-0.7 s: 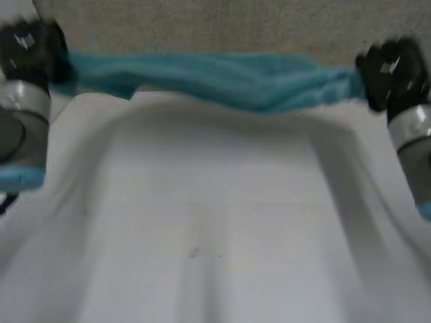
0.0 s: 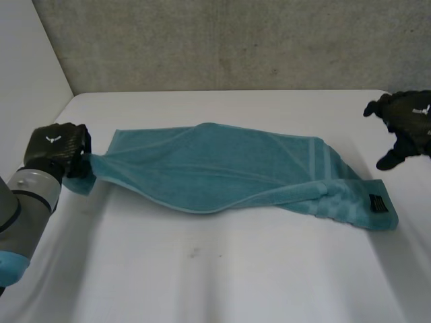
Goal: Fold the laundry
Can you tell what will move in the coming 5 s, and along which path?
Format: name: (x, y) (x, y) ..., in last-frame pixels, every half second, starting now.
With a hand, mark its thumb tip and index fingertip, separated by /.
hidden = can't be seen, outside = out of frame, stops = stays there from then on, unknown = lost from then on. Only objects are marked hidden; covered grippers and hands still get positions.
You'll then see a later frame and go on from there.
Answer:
teal towel: (232, 174) (235, 176) (237, 179) (239, 181) (221, 103) (218, 114) (222, 168) (229, 194) (232, 169) stops
left robot hand: (85, 172)/(88, 157) (84, 178)/(88, 163) (83, 184)/(88, 168) (82, 190)/(88, 174) (75, 122)/(79, 105) (72, 136)/(77, 120) (71, 189)/(77, 174) (56, 212)/(65, 198) (96, 159)/(102, 120) (101, 147)/(107, 90) (105, 188)/(108, 130)
right robot hand: (379, 167)/(365, 114) (378, 173)/(361, 129) (376, 179)/(357, 144) (375, 185)/(353, 159) (364, 136)/(349, 105) (365, 157)/(354, 130) (370, 211)/(364, 192) (403, 205)/(388, 184) (359, 151)/(346, 116) (369, 151)/(364, 100) (383, 194)/(374, 167)

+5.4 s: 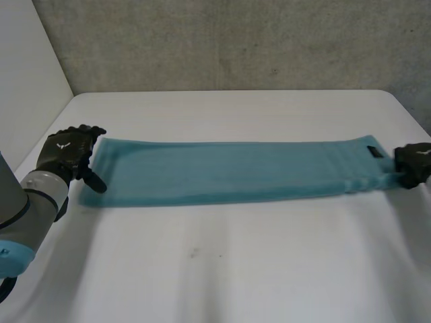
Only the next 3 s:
teal towel: (238, 171) (251, 178) (264, 185) (255, 185) (257, 184) (217, 182) (220, 184)
left robot hand: (103, 190)/(105, 132) (104, 186)/(107, 128) (105, 182)/(108, 124) (171, 170)/(184, 109) (178, 173)/(189, 112) (135, 169)/(142, 105) (199, 202)/(205, 147)
right robot hand: (403, 183)/(397, 167) (303, 185)/(289, 163) (204, 188)/(180, 159) (299, 173)/(285, 118) (341, 199)/(335, 177) (189, 212)/(168, 179) (253, 192)/(243, 143)

